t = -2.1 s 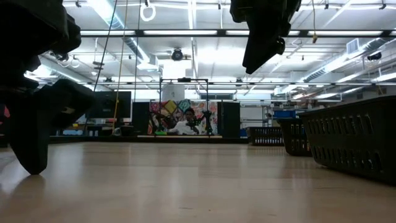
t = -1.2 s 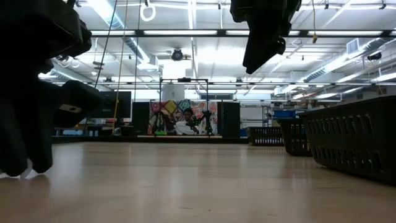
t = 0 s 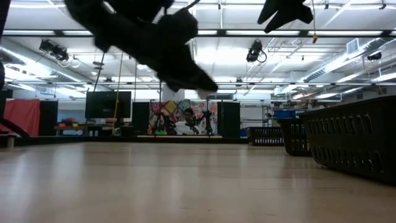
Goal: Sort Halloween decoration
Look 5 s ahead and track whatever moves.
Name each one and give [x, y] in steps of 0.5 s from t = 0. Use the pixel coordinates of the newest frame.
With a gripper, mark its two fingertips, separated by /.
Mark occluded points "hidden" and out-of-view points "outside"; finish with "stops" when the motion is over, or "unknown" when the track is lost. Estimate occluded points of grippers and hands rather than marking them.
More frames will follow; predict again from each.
small white decoration: [204, 93] [247, 92] hidden hidden hidden hidden hidden hidden hidden hidden hidden
robot's left gripper: [214, 91]/[214, 89] [254, 90]/[256, 89] [270, 110]/[273, 109] [267, 127]/[270, 127] [264, 106]/[271, 105] [247, 79]/[250, 78] [195, 61]/[197, 56] [146, 68]/[148, 61] [122, 69]/[123, 61] [115, 83]/[116, 75] [111, 98]/[114, 91]
robot's right gripper: [258, 25]/[264, 33] outside/[264, 3] outside/[266, 0] outside outside [287, 3]/[289, 13] [307, 32]/[308, 40] [308, 42]/[309, 50] [302, 54]/[302, 63] stops

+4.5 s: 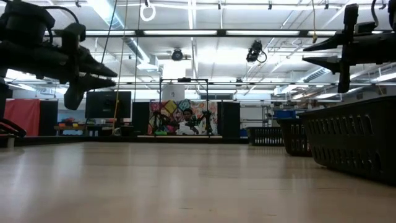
robot's left gripper: [115, 83]/[116, 75] [111, 98]/[114, 91] stops

